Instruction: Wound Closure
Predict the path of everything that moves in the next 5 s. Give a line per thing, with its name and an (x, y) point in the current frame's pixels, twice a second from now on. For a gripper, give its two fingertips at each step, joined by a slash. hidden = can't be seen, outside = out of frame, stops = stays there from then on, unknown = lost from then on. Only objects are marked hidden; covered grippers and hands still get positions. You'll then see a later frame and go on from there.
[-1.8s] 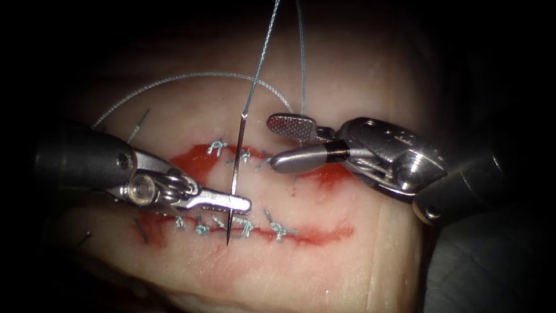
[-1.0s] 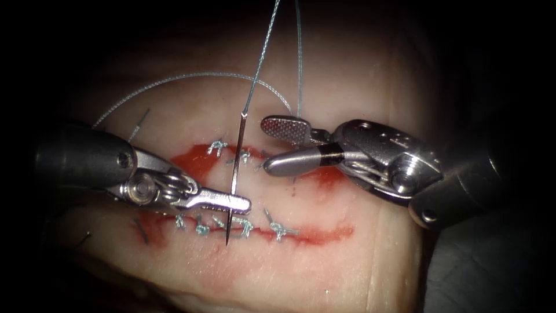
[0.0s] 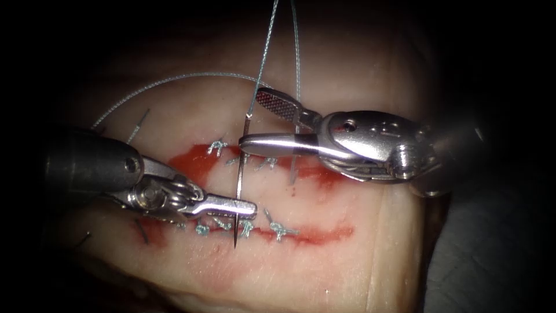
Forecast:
curved suture needle: (241, 181) (243, 183) (243, 185) (249, 181) (299, 150) (310, 141) (321, 131) (327, 126) (327, 125) (331, 122) (331, 122)
teal braided suture thread: (253, 76) (255, 76) (256, 76) (260, 76) (269, 80) (273, 83) (276, 85) (278, 89) stops
left gripper: (256, 208)/(255, 217) (260, 210)/(258, 218) (259, 212)/(257, 221) (245, 191)/(244, 210) (209, 146)/(218, 129) (237, 153)/(241, 144) (265, 159)/(265, 159) (287, 165)/(284, 170) (301, 167)/(297, 174) (311, 165)/(307, 172) (309, 167)/(306, 173)
right gripper: (240, 143)/(256, 94) (229, 140)/(248, 92) (228, 132)/(235, 113) (237, 124)/(241, 113) (289, 96)/(292, 83) (301, 86)/(307, 73) (313, 75)/(321, 63) (319, 68)/(329, 56) (318, 67)/(328, 55) (324, 64)/(334, 52) (319, 63)/(329, 50)

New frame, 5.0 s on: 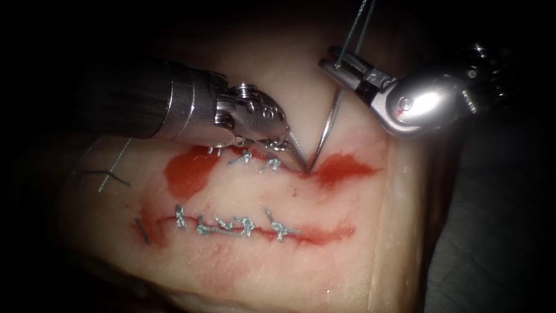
curved suture needle: (331, 122) (328, 123) (324, 124) (321, 124) (312, 130) (312, 130) (311, 134) (312, 131) (313, 129) stops
teal braided suture thread: (278, 91) (276, 91) (274, 91) (273, 91) (267, 91) (266, 91) (265, 92) (266, 92) stops
left gripper: (309, 167)/(306, 173) (304, 171)/(300, 176) (299, 175)/(294, 179) (295, 177)/(289, 181) (294, 174)/(288, 177) (291, 173)/(285, 176) (294, 171)/(288, 174) (282, 161)/(275, 164) (273, 163)/(267, 167) (277, 210)/(271, 215) (276, 213)/(273, 219)
right gripper: (319, 63)/(329, 50) (314, 63)/(324, 50) (310, 64)/(319, 50) (306, 64)/(314, 50) (292, 76)/(300, 62) (290, 78)/(298, 63) (288, 83)/(295, 70) (289, 81)/(296, 67) (290, 79)/(298, 64) (294, 77)/(301, 62) (294, 76)/(302, 61)

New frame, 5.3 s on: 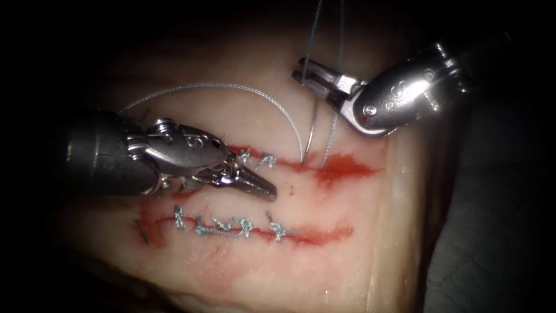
left gripper: (276, 191)/(274, 200) (284, 190)/(281, 199) (288, 195)/(285, 203) (289, 197)/(287, 206) stops
right gripper: (293, 74)/(301, 60) (290, 74)/(299, 60) (299, 69)/(308, 56) (302, 66)/(311, 55) (307, 65)/(315, 55) (306, 64)/(316, 53) (306, 63)/(316, 51) (306, 62)/(316, 50) (293, 68)/(303, 55) (287, 73)/(295, 59) (283, 75)/(291, 61)

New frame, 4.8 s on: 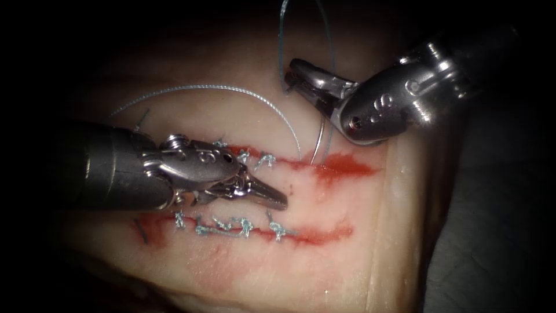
curved suture needle: (321, 130) (315, 130) (309, 130) (304, 128) (304, 126) (305, 124) (306, 122) (307, 122) (317, 119) (312, 114) (311, 115)
teal braided suture thread: (260, 89) (258, 89) (259, 89) (263, 88) (267, 87) (271, 87) (275, 87) stops
left gripper: (287, 201)/(285, 210) (287, 201)/(285, 210) (287, 201)/(285, 210) (287, 201)/(284, 210) (287, 202)/(284, 210) (287, 202)/(284, 210) (287, 202)/(284, 211) (286, 202)/(284, 211) (255, 206)/(261, 170) (251, 193)/(266, 125) (254, 194)/(270, 112)
right gripper: (285, 76)/(292, 62) (281, 75)/(288, 60) (279, 77)/(286, 63) (282, 74)/(290, 59) (289, 69)/(299, 56) (298, 65)/(308, 54) (304, 66)/(313, 57) (304, 70)/(311, 63) (322, 74)/(328, 68) (313, 77)/(317, 72) (309, 82)/(312, 78)

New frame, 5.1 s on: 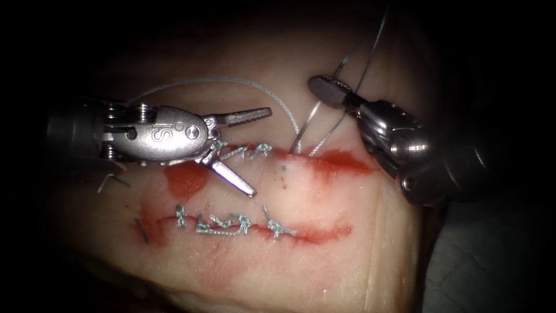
curved suture needle: (311, 116) (309, 128) (309, 130) (309, 133) (285, 133) (261, 134) (229, 117) (233, 90) hidden hidden (52, 43)
teal braided suture thread: (278, 90) (283, 92) (281, 93) (281, 93) (274, 96) (268, 99) (262, 103) (255, 111) (229, 138) (237, 166) (254, 194)
left gripper: (255, 195)/(271, 111) (261, 199)/(276, 125) (273, 203)/(289, 144) (303, 196)/(308, 176) (288, 160)/(291, 152) (273, 125)/(274, 128) (237, 77)/(240, 86) (213, 42)/(215, 50) outside outside outside
right gripper: (308, 83)/(312, 79) (306, 97)/(308, 94) (300, 108)/(301, 104) (298, 111)/(301, 108) (299, 122)/(307, 100) (301, 132)/(314, 92) (279, 135)/(296, 93) (262, 141)/(266, 133) (245, 244)/(246, 235) (285, 284)/(269, 273) (338, 308)/(304, 296)

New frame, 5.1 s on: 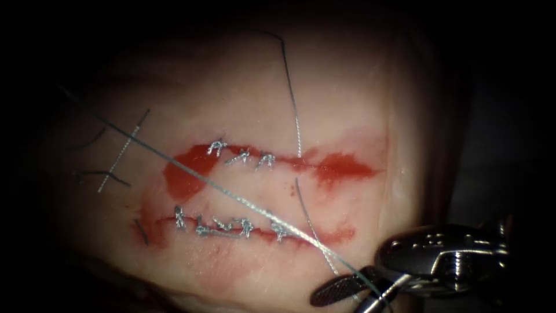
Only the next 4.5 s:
curved suture needle: (52, 43) (97, 60) (129, 75) (135, 80) (137, 83) (138, 84) (139, 85) (143, 87) (150, 91) (156, 94)
teal braided suture thread: (257, 200) (264, 227) (261, 229) (249, 225) (234, 221) (231, 220) (229, 218) (246, 215) (275, 210) (305, 206)
left gripper: outside (105, 9)/(108, 15) (111, 12)/(114, 18) (117, 16)/(120, 22) (119, 18)/(122, 24) (120, 19)/(122, 25) (120, 20)/(123, 26) (125, 20)/(128, 26) (133, 20)/(135, 27) (140, 20)/(143, 28)
right gripper: (349, 312)/(311, 300) (335, 211)/(328, 199) (305, 174)/(313, 189) (287, 175)/(294, 187) (280, 179)/(282, 183) (276, 177)/(278, 176) (272, 176)/(274, 169) (311, 192)/(313, 183) (379, 220)/(381, 212) (447, 248)/(449, 241)

